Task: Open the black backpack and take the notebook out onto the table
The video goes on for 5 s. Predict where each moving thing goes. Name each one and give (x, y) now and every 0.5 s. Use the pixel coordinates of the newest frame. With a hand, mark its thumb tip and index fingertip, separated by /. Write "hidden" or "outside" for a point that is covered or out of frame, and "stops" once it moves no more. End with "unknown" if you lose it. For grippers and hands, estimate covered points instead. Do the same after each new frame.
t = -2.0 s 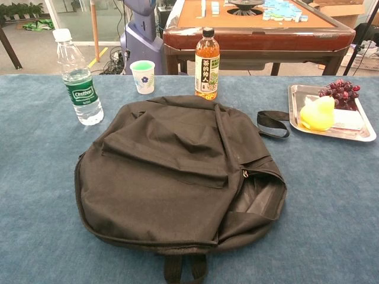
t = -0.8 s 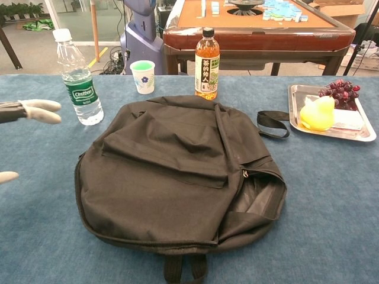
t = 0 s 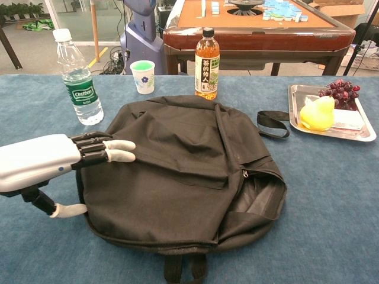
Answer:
black backpack: (180, 176) (182, 175) (182, 177) (176, 177) (176, 170) stops
left robot hand: (88, 208)/(135, 158) (113, 201)/(148, 162) (118, 162)/(131, 154) (111, 116)/(121, 112) (127, 96)/(136, 94) (131, 88)/(140, 86) (125, 85)/(134, 83) (124, 86)/(133, 84) (128, 88)/(136, 87) (130, 89)/(138, 88) (127, 88)/(136, 87)
right robot hand: outside outside outside outside outside outside (341, 175)/(301, 142) (269, 190)/(233, 163) (229, 202)/(198, 173) (207, 211)/(178, 178) (202, 208)/(173, 172)

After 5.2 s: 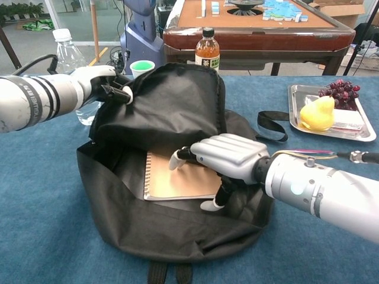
black backpack: (175, 168) (175, 164) (175, 163) (175, 162) (174, 160) (173, 158) (173, 157) (174, 156) (174, 157) (175, 158) (175, 160)
tan spiral notebook: (184, 162) (185, 159) (185, 158) (185, 157) (184, 153) (182, 145) (181, 140) (180, 136) (182, 130) (197, 109) (239, 65)
left robot hand: (126, 87)/(135, 86) (124, 88)/(133, 87) (122, 89)/(132, 88) (121, 89)/(131, 88) (120, 89)/(129, 88) (119, 89)/(129, 87) (119, 88)/(129, 86) (119, 86)/(129, 85) (119, 85)/(128, 84) (119, 88)/(128, 86) (122, 97)/(132, 88)
right robot hand: (201, 206)/(171, 169) (206, 203)/(176, 167) (202, 199)/(175, 164) (200, 196)/(174, 163) (197, 189)/(172, 162) (191, 175)/(169, 155) (188, 162)/(173, 152) (185, 147)/(176, 142) (187, 127)/(178, 123) (209, 80)/(198, 75) (268, 2)/(257, 0)

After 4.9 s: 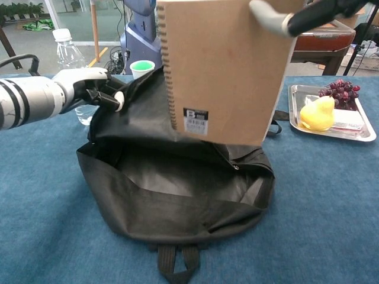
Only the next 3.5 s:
black backpack: (175, 159) (175, 164) (175, 168) stops
tan spiral notebook: (226, 69) (282, 54) (299, 65) (271, 100) (239, 123) (243, 150) stops
left robot hand: (119, 92)/(129, 88) (127, 113)/(140, 92) (107, 121)/(122, 97) (83, 110)/(97, 72) (74, 101)/(85, 60) (52, 97)/(60, 54) (28, 94)/(36, 48) outside
right robot hand: (251, 3)/(242, 0) (322, 0)/(307, 0) (334, 5)/(317, 4) (289, 30)/(273, 29) (243, 64)/(234, 63) (275, 66)/(259, 21) (324, 59)/(312, 22) outside

